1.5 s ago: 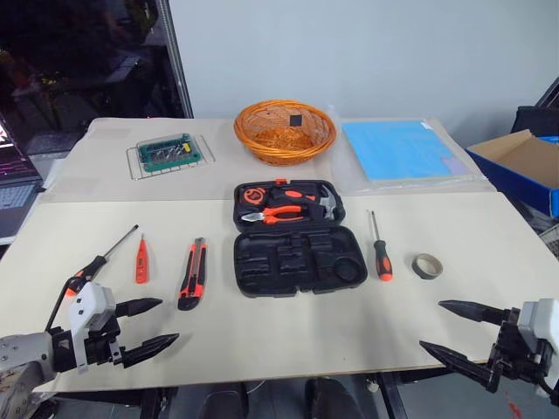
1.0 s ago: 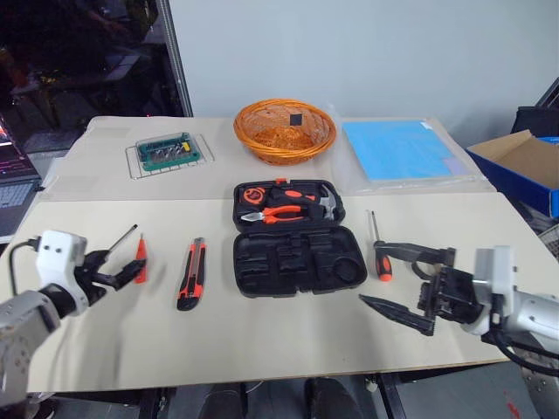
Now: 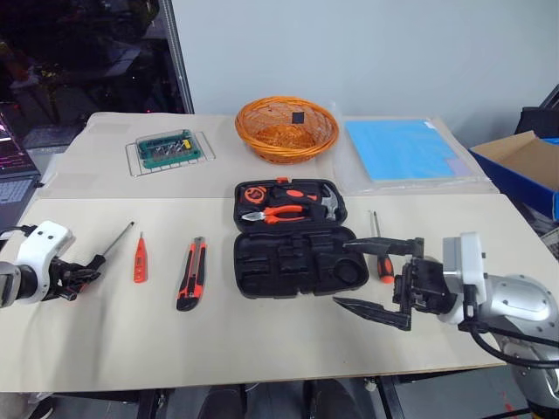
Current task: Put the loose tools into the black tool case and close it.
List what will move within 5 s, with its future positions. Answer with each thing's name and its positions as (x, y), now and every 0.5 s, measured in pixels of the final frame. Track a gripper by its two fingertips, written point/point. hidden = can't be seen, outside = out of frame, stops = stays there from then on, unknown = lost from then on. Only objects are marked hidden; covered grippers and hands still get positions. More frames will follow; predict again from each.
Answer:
black and orange screwdriver: (99, 261) (165, 253) (232, 245) (285, 237) (285, 235) (284, 237) (280, 238) (284, 237) (285, 236) (282, 236) (278, 236)
black and orange screwdriver: (381, 249) (384, 249) (388, 250) (390, 251) (391, 251) (386, 251) (382, 250) (385, 250) (386, 249) (381, 226) (359, 206)
orange voltage tester pen: (140, 260) hidden hidden hidden (153, 253) (152, 257) hidden hidden (148, 256) (143, 258) (140, 260)
orange and black utility knife: (193, 274) (196, 273) (199, 271) (202, 270) (203, 269) hidden (196, 275) (199, 273) (199, 273) (195, 274) (192, 274)
roll of black tape: hidden hidden hidden (438, 272) (438, 273) (433, 272) (429, 269) (432, 271) (433, 270) hidden (428, 265)
left gripper: (91, 269)/(100, 275) (154, 256)/(159, 263) (216, 244)/(218, 252) (266, 232)/(265, 242) (290, 218)/(289, 224) (274, 233)/(274, 238) (266, 199)/(269, 207) (247, 220)/(263, 246) (266, 253)/(275, 297) (267, 250)/(277, 294) (247, 249)/(261, 291)
right gripper: (342, 244)/(333, 298) (370, 248)/(353, 297) (397, 251)/(373, 296) (419, 253)/(389, 294) (418, 248)/(386, 288) (420, 251)/(388, 290) (417, 235)/(383, 274) (425, 240)/(391, 267) (415, 257)/(388, 270) (393, 240)/(383, 247) (381, 217)/(373, 227)

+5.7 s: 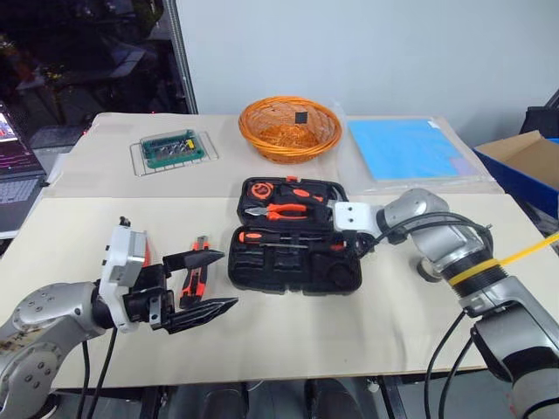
orange voltage tester pen: (144, 258) (144, 258) (144, 258) (144, 258) (144, 258) (215, 241) (272, 246) (275, 254) (266, 254) stops
left gripper: (225, 254)/(238, 299) (221, 251)/(236, 294) (217, 248)/(232, 288) (153, 238)/(187, 250) (133, 262)/(159, 263) (200, 248)/(205, 256) (257, 246)/(256, 255) (264, 250)/(263, 259) (257, 248)/(253, 261) (274, 228)/(275, 245) (272, 239)/(273, 250)
right gripper: (331, 242)/(329, 253) (326, 249)/(324, 258) (320, 253)/(318, 258) (311, 221)/(306, 241) (332, 234)/(323, 282) (354, 247)/(343, 298) (386, 265)/(368, 318) (399, 274)/(376, 325) (400, 277)/(376, 327) (399, 273)/(376, 323) (398, 271)/(375, 321)

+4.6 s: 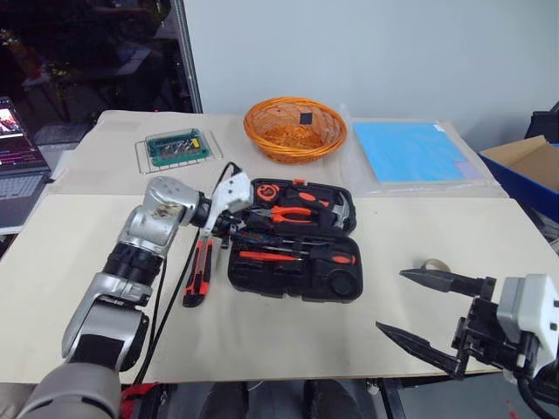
orange and black utility knife: (199, 271) (200, 271) (201, 270) (201, 270) (200, 271) (199, 271) (215, 272) (247, 276) (280, 279) (281, 276) (281, 275)
left gripper: (278, 223)/(281, 241) (271, 243)/(271, 252) (272, 250)/(271, 255) (273, 247)/(272, 252) (274, 245)/(273, 250) (217, 246)/(237, 254) (191, 261)/(220, 275) (226, 266)/(242, 282) (261, 271)/(265, 289) (263, 268)/(264, 286) (263, 265)/(263, 283)
right gripper: (399, 272)/(376, 322) (398, 270)/(374, 320) (398, 271)/(374, 320) (398, 273)/(374, 321) (397, 271)/(373, 320) (391, 253)/(369, 301) (388, 243)/(368, 292) (399, 253)/(378, 304) (410, 263)/(388, 315) stops

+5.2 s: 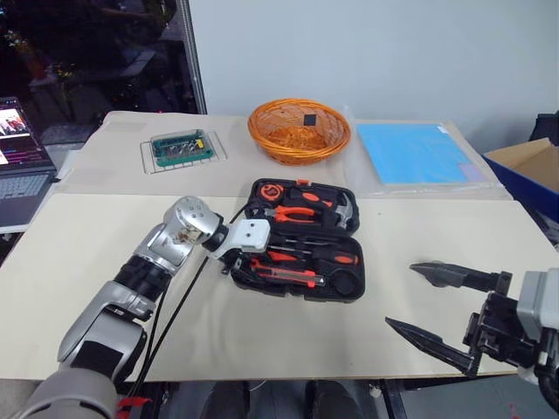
roll of black tape: (438, 273) (436, 273) (439, 275) (438, 274) (436, 272) (433, 269) (412, 259) (346, 270) (343, 282) stops
left gripper: (266, 264)/(264, 284) (275, 262)/(275, 269) (281, 264)/(280, 268) (286, 258)/(285, 262) (298, 235)/(304, 263) (305, 234)/(313, 272) (300, 233)/(310, 277) (265, 260)/(272, 307) (258, 258)/(265, 303) (249, 218)/(260, 240) (251, 199)/(250, 205)
right gripper: (409, 266)/(385, 318) (406, 263)/(382, 313) (417, 265)/(389, 310) (438, 271)/(404, 306) (444, 274)/(418, 297) (432, 268)/(419, 280) (409, 261)/(403, 267) (349, 273)/(343, 280) (345, 281)/(339, 289) (338, 229)/(337, 239) (342, 203)/(342, 209)

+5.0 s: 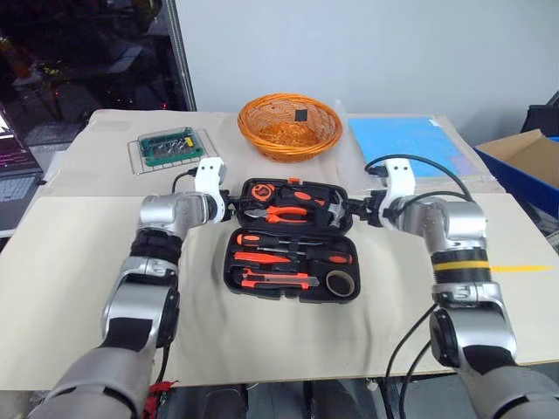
black tool case: (293, 242) (296, 242) (291, 212) (287, 245) (285, 271) (279, 265) (270, 230) (269, 230) (270, 230) (268, 230) (260, 228)
black and orange screwdriver: (279, 242) (281, 243) (274, 229) (272, 246) (273, 253) hidden hidden hidden hidden hidden hidden
black and orange screwdriver: (308, 254) (310, 256) (305, 240) (300, 262) (300, 271) hidden hidden hidden hidden hidden hidden
orange voltage tester pen: (264, 258) (266, 260) (261, 246) (255, 262) (256, 268) hidden hidden hidden hidden hidden hidden
orange and black utility knife: (276, 280) (279, 282) (273, 266) (264, 286) (264, 292) hidden hidden hidden hidden hidden hidden
roll of black tape: (340, 284) (343, 285) (337, 266) (329, 294) (329, 306) hidden hidden hidden hidden hidden hidden
left gripper: (251, 199)/(250, 205) (252, 201)/(251, 207) (232, 177)/(233, 183) (207, 215)/(213, 226) (186, 252)/(191, 276) (216, 267)/(215, 297) (249, 255)/(253, 284) (255, 258)/(267, 285) (260, 252)/(267, 276) (260, 251)/(267, 274) (258, 249)/(264, 272)
right gripper: (342, 203)/(342, 209) (347, 206)/(347, 212) (347, 183)/(346, 189) (364, 223)/(357, 233) (365, 286)/(357, 300) (332, 302)/(330, 309) (324, 231)/(324, 237) (326, 243)/(300, 261) (317, 249)/(293, 260) (307, 248)/(291, 257) (296, 241)/(283, 252)

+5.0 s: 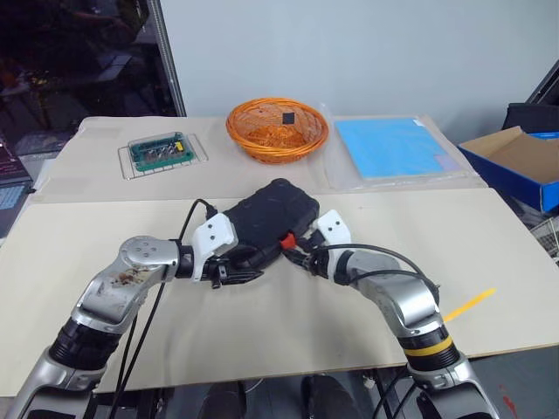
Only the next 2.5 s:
right gripper: (295, 241)/(282, 251) (304, 241)/(293, 249) (293, 240)/(288, 244) (288, 235)/(285, 239) (290, 233)/(286, 238) (312, 230)/(303, 239)

